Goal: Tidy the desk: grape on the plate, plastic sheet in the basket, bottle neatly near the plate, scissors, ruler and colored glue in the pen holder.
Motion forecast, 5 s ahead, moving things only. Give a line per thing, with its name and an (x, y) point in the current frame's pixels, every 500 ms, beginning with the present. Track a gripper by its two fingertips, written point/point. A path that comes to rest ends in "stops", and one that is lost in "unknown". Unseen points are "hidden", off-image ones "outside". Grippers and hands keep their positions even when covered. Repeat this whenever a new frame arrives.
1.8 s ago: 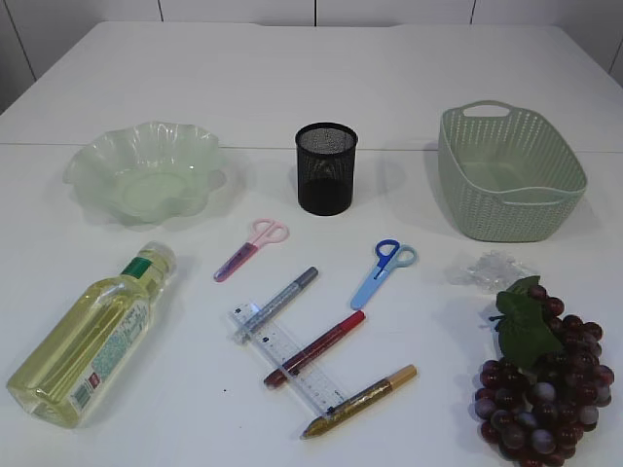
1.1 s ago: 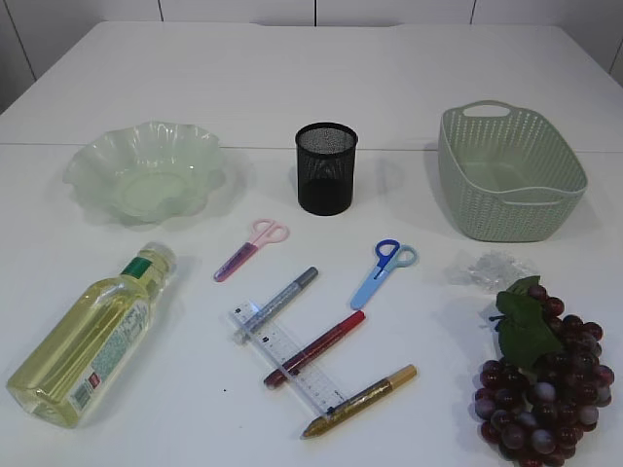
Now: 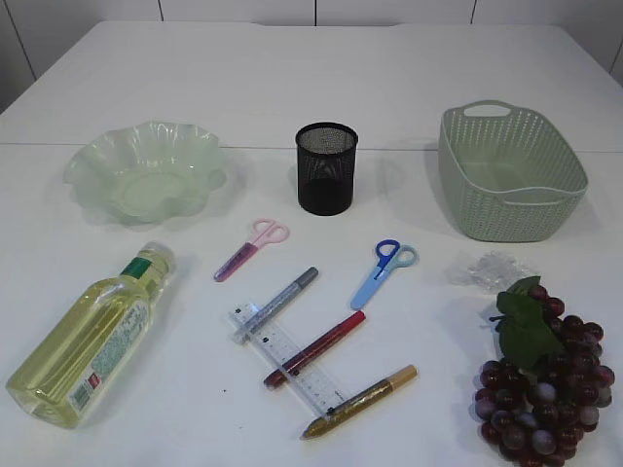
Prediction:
bunch of dark red grapes: (543, 377) (543, 377) (543, 377) (544, 378) (544, 379) (546, 375) (554, 358) (562, 340) (569, 270) (556, 142) (480, 138)
robot's left gripper: outside outside outside outside outside/(14, 211) outside/(16, 219) outside/(21, 221) outside/(21, 221) outside/(21, 222) outside/(35, 217) (37, 178)/(75, 186)
robot's right gripper: outside outside (614, 217)/outside (531, 312)/(586, 305) (521, 318)/(576, 305) (509, 331)/(561, 318) (521, 335)/(544, 330) (542, 299)/(559, 296) (566, 195)/(585, 194) (569, 13)/(586, 20) outside

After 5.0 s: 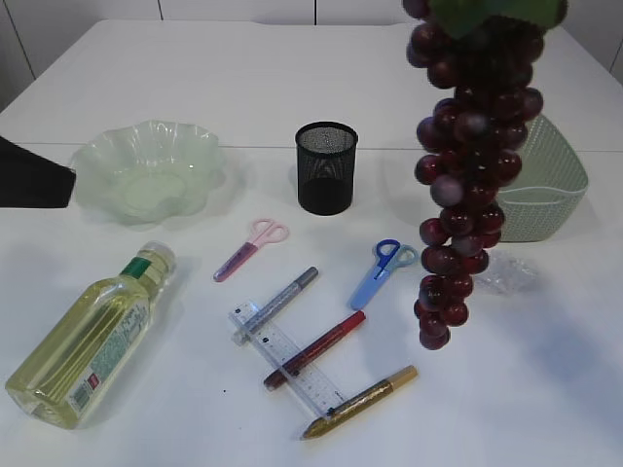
bunch of dark red grapes: (473, 139) (371, 97) (369, 95) (367, 93) (363, 115) (373, 103) (380, 84) (382, 79) (382, 61) (361, 122) (351, 149)
robot's left gripper: (45, 178)/(82, 187) (199, 165)/(243, 187) (298, 151)/(367, 193) (319, 149)/(389, 183) (368, 127)/(442, 156) (388, 140)/(419, 152) (385, 112)/(409, 119) (381, 102)/(404, 108) (370, 64)/(394, 70) (369, 63)/(393, 68) (367, 60)/(390, 65)

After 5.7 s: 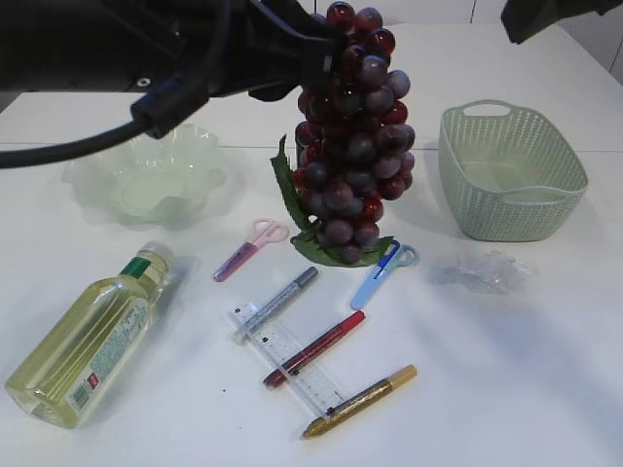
bunch of dark red grapes: (349, 146) (244, 89) (170, 78) (118, 81) (143, 110) (153, 166) stops
robot's left gripper: (345, 39)/(367, 41) outside outside (99, 10)/(117, 8) (127, 55)/(143, 54) (117, 73)/(160, 68) (147, 23)/(183, 22) (83, 171)/(118, 174) (67, 218)/(103, 217) (66, 220)/(102, 221) (73, 226)/(109, 225)
robot's right gripper: (522, 27)/(593, 2) (560, 165)/outside (618, 187)/outside (614, 193)/outside (615, 195)/outside (615, 195)/outside (613, 199)/outside (593, 199)/outside (528, 223)/(589, 219) (479, 246)/(537, 239) (464, 262)/(509, 235)

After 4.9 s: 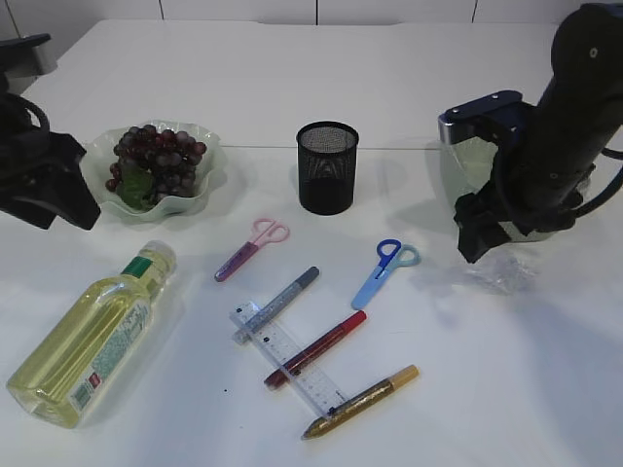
crumpled clear plastic sheet: (495, 271) (497, 273) (497, 278) (505, 285) (528, 212) (527, 116) (506, 139) (486, 162) (473, 175) stops
robot's left gripper: (70, 223)/(106, 223) (79, 226)/(114, 225) (80, 226)/(115, 225) (80, 225)/(115, 224) (80, 224)/(116, 223) (83, 224)/(118, 223) (81, 227)/(116, 225) (81, 225)/(117, 224) (64, 232)/(99, 234) (59, 270)/(92, 281) (72, 312)/(116, 330)
robot's right gripper: (466, 257)/(513, 232) (463, 286)/(503, 252) (463, 290)/(497, 261) (478, 284)/(488, 275) (493, 209)/(504, 202) (509, 96)/(522, 90) (486, 134)/(528, 121) (510, 145)/(562, 128) (524, 160)/(575, 147) (569, 212)/outside (583, 198)/outside

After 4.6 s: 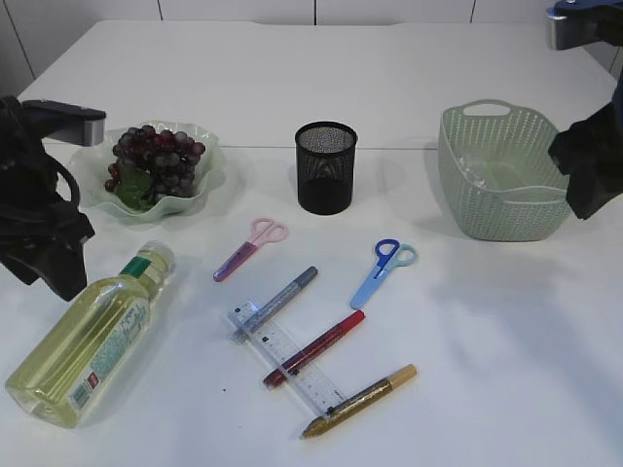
robot's left gripper: (56, 282)/(89, 295) (73, 320)/(120, 340) (66, 318)/(115, 340) (79, 335)/(127, 357) (83, 336)/(130, 357) (82, 313)/(129, 335) (84, 313)/(131, 337) (82, 312)/(135, 339) (83, 312)/(136, 339) (79, 330)/(131, 358) (89, 338)/(137, 365)
robot's right gripper: (582, 209)/outside (582, 198)/outside (578, 194)/outside stops

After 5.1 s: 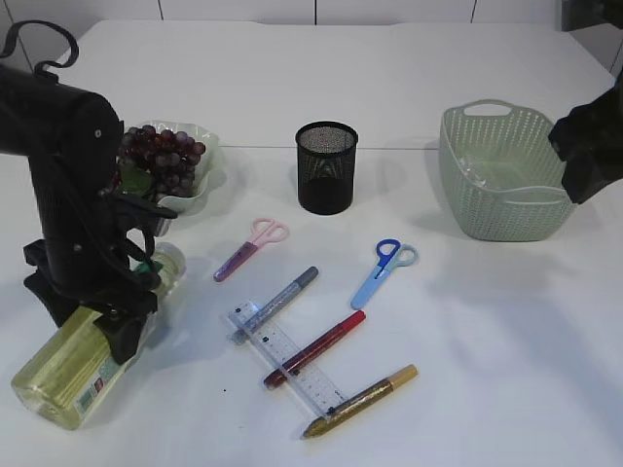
bottle of yellow liquid: (98, 341) (98, 343) (97, 342) (93, 303) (89, 263) (85, 223) (70, 190) (68, 177) (93, 186) (120, 196) (117, 227)
robot's left gripper: (90, 338)/(138, 364) (98, 350)/(137, 370) (101, 351)/(135, 369) (96, 357)/(131, 374) (94, 236)/(129, 255) (88, 228)/(127, 246) (70, 209)/(114, 218) (82, 196)/(123, 199) (105, 190)/(145, 197) (134, 219)/(170, 229) (122, 246)/(156, 256)
robot's right gripper: (577, 192)/outside (577, 192)/outside (576, 191)/outside (573, 188)/outside (573, 188)/outside (571, 189)/outside (564, 192)/(620, 177) (556, 195)/(612, 181) (560, 194)/(616, 179) (569, 192)/outside (570, 191)/outside

